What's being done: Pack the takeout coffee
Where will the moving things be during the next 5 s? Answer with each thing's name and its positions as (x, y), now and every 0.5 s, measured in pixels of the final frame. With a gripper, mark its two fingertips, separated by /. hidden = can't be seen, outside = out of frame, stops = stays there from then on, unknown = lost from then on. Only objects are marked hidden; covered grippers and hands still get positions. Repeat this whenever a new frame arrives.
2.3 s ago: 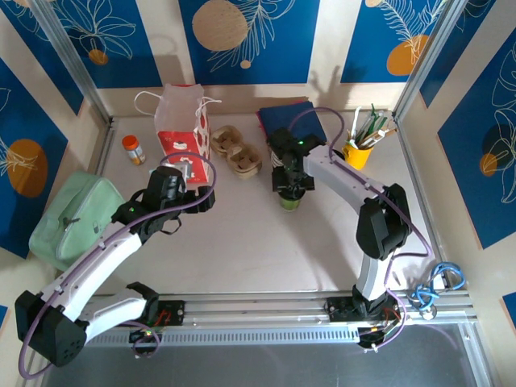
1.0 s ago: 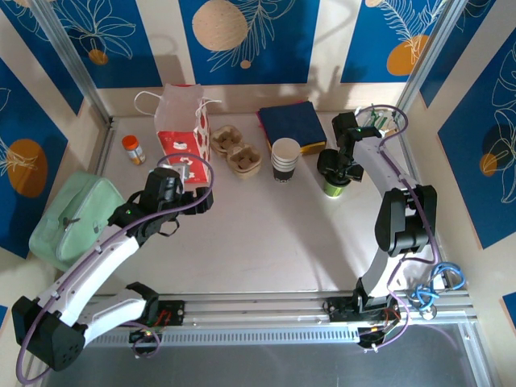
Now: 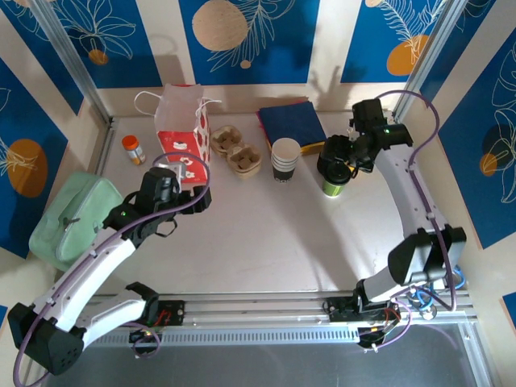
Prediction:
robot's left gripper: (180, 194)/(205, 192) (192, 189)/(214, 185) (228, 184)/(245, 179) (231, 174)/(248, 167) (229, 172)/(236, 167) (233, 171)/(237, 167) (232, 168)/(237, 164) (233, 165)/(238, 161) (236, 162)/(240, 158) (238, 159)/(239, 159) (238, 152)/(238, 152)
robot's right gripper: (330, 156)/(356, 163) (295, 174)/(318, 176) (283, 200)/(304, 195) (281, 199)/(302, 196) (277, 197)/(298, 193) stops

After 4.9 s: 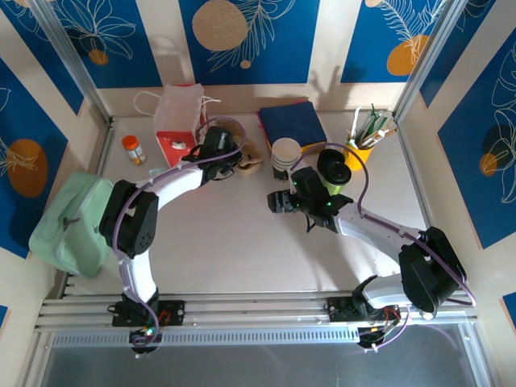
brown cardboard cup carrier: (239, 143) (239, 138) (242, 166) (244, 195) (246, 213) (247, 215) (248, 215) (249, 215) (250, 216) (254, 218) (259, 221)
robot's left gripper: (238, 154)/(238, 154) (234, 154)/(234, 154) (222, 177)/(222, 177) (223, 209)/(223, 209) (224, 217)/(224, 217) (225, 217)/(225, 217) (226, 217)/(226, 217) (226, 217)/(226, 217) (227, 217)/(227, 217) (210, 191)/(218, 191) (147, 142)/(163, 136)
robot's right gripper: (274, 198)/(296, 192) (275, 196)/(298, 189) (270, 201)/(290, 189) (247, 207)/(264, 189) (243, 218)/(260, 198) (246, 216)/(261, 197) (246, 216)/(260, 198) (246, 216)/(259, 200) (247, 216)/(256, 203) (253, 218)/(261, 207) (257, 223)/(266, 212)

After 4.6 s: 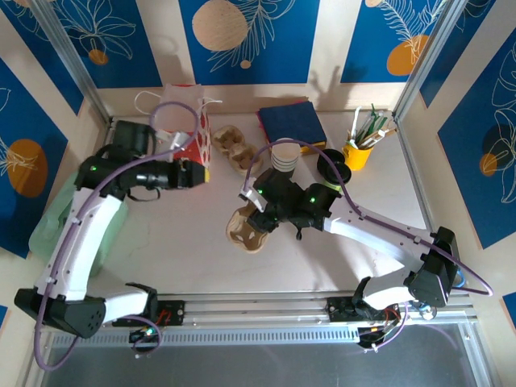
brown cardboard cup carrier: (256, 219) (260, 222) (265, 224) (267, 225) (268, 226) (270, 227) (272, 226) (277, 221) (291, 217) (289, 207) (261, 195)
red paper bag: (184, 134) (184, 134) (184, 134) (184, 134) (185, 134) (185, 139) (182, 168) (205, 199) (224, 206) (244, 211) (250, 210)
robot's left gripper: (198, 177)/(208, 176) (145, 138)/(161, 132) (145, 112)/(160, 109) (151, 112)/(163, 111) (156, 117)/(162, 116) (160, 123)/(160, 123) (161, 152)/(161, 152) (183, 182)/(184, 182) (202, 188)/(202, 188) (225, 192)/(225, 192) (231, 194)/(231, 194)
robot's right gripper: (254, 219)/(262, 208) (259, 224)/(268, 213) (264, 226)/(273, 215) (267, 227)/(275, 216) (267, 228)/(276, 217) (269, 229)/(277, 218) (271, 226)/(279, 215) (273, 223)/(282, 210) (287, 220)/(296, 207) (285, 212)/(294, 197) (257, 196)/(264, 184)

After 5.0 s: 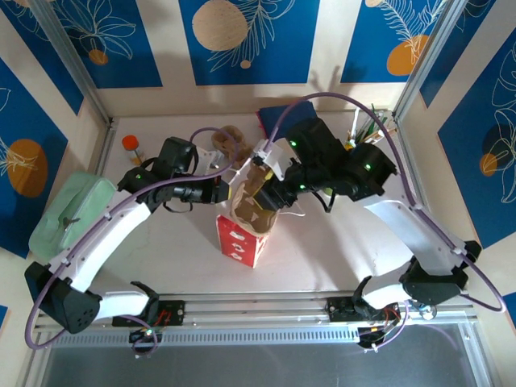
brown cardboard cup carrier: (261, 195) (259, 194) (258, 194) (261, 199) (259, 202) (257, 207) (255, 211) (252, 216) (250, 219) stops
robot's left gripper: (231, 194)/(231, 194) (234, 194)/(234, 194) (234, 194)/(234, 194) (235, 195)/(235, 195) (235, 196)/(235, 196) (234, 196)/(235, 196) (232, 196)/(232, 196) (221, 198)/(221, 198) stops
robot's right gripper: (256, 196)/(264, 184) (249, 195)/(256, 184) (254, 200)/(261, 191) (257, 203)/(264, 194) (260, 208)/(268, 198) (264, 215)/(271, 204) (261, 219)/(268, 208) (258, 222)/(264, 212) (254, 225)/(260, 215) (252, 227)/(258, 217) (251, 231)/(258, 220)

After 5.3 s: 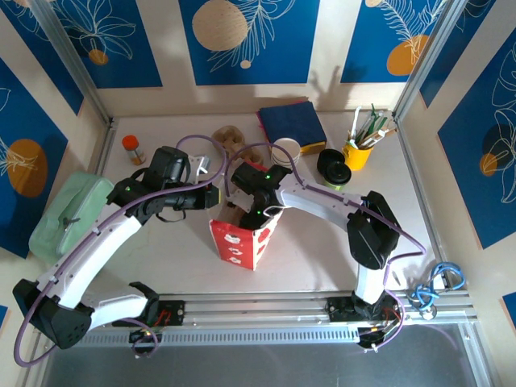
red paper bag: (246, 213) (245, 212) (243, 208) (243, 210) (242, 211) (241, 211) (241, 211) (239, 212) (240, 219) (246, 236) (243, 226)
robot's left gripper: (220, 197)/(220, 197) (220, 196)/(220, 196) (220, 192)/(220, 192) (221, 194)/(221, 194) (220, 195)/(221, 194) (213, 192)/(222, 192) (210, 191)/(220, 190) (207, 191)/(219, 190) (185, 181)/(202, 180) (162, 179)/(183, 176) (164, 178)/(184, 176)
robot's right gripper: (251, 233)/(260, 220) (251, 235)/(263, 219) (246, 233)/(257, 215) (238, 222)/(250, 203) (236, 208)/(254, 188) (264, 179)/(291, 177) (267, 185)/(288, 187) (265, 189)/(276, 190) (269, 188)/(269, 188) (261, 198)/(262, 198) (259, 197)/(259, 197)

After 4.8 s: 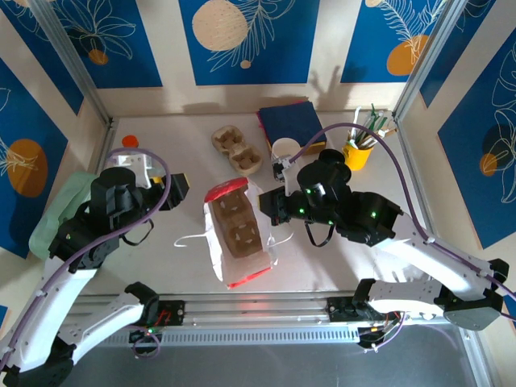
brown cardboard cup carrier: (239, 221) (255, 218) (258, 218) (256, 212) (258, 210) (262, 212) (265, 213) stops
red paper bag: (239, 232) (249, 216) (252, 210) (251, 201) (254, 196) (260, 196) (265, 196) stops
robot's left gripper: (164, 179)/(184, 176) (165, 178)/(186, 175) (167, 179)/(186, 177) (166, 179)/(185, 177) (166, 180)/(185, 177) (166, 180)/(185, 177) (167, 181)/(185, 178) (167, 179)/(187, 177) (164, 188)/(189, 187) (156, 182)/(190, 186) (144, 181)/(178, 181)
robot's right gripper: (259, 198)/(259, 198) (268, 185)/(269, 185) (272, 176)/(272, 176) (272, 167)/(272, 167) (281, 164)/(281, 164) (282, 162)/(282, 162) (289, 159)/(295, 164) (312, 155)/(325, 161) (334, 172)/(355, 180) (336, 180)/(360, 190) (332, 171)/(356, 180)

